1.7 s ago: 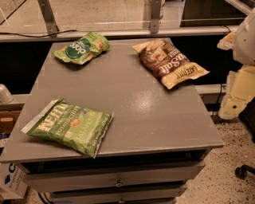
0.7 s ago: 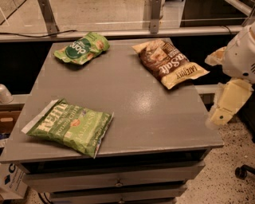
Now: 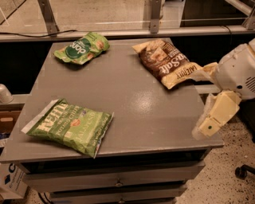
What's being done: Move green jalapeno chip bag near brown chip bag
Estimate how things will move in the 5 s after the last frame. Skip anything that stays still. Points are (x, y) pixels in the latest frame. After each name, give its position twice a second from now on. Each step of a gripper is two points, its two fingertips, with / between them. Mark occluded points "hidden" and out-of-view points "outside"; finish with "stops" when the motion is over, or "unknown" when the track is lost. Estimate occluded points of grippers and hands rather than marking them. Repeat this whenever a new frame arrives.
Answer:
robot gripper: (190, 76)/(196, 136) (173, 89)/(180, 156) (157, 98)/(166, 169) (143, 105)/(152, 179) (131, 99)/(136, 178) (120, 88)/(120, 170) (110, 80)/(100, 162) (103, 76)/(87, 156) (106, 77)/(93, 153) (110, 78)/(99, 148) (108, 80)/(99, 148)

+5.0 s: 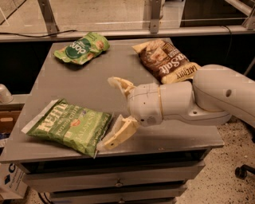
green jalapeno chip bag: (71, 126) (71, 126) (71, 126) (71, 124) (72, 120) (73, 115) (77, 103) (82, 92) (88, 89) (113, 72) (133, 57)
robot gripper: (108, 80)/(99, 148) (102, 89)/(90, 155) (99, 97)/(85, 161) (96, 108)/(84, 150) (94, 115)/(86, 140) (94, 119)/(89, 133) (99, 110)/(94, 123) (105, 99)/(100, 113) (110, 97)/(105, 110) (133, 80)/(128, 93) (151, 66)/(146, 77)

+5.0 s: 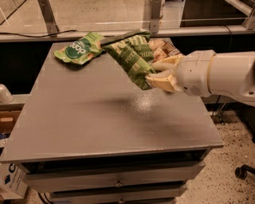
green jalapeno chip bag: (133, 57) (148, 52) (164, 51) (176, 62) (178, 75) (176, 84) (176, 84) (176, 89) (171, 102) (168, 112) (168, 112)
robot gripper: (151, 66)/(146, 77) (164, 59)/(159, 70) (180, 58)/(175, 68) (191, 70)/(185, 80) (192, 83)/(186, 93) (189, 92)/(183, 102) (189, 93)/(182, 103) (189, 94)/(178, 110) (194, 87)/(170, 126) (199, 74)/(164, 134) (197, 68)/(162, 131)

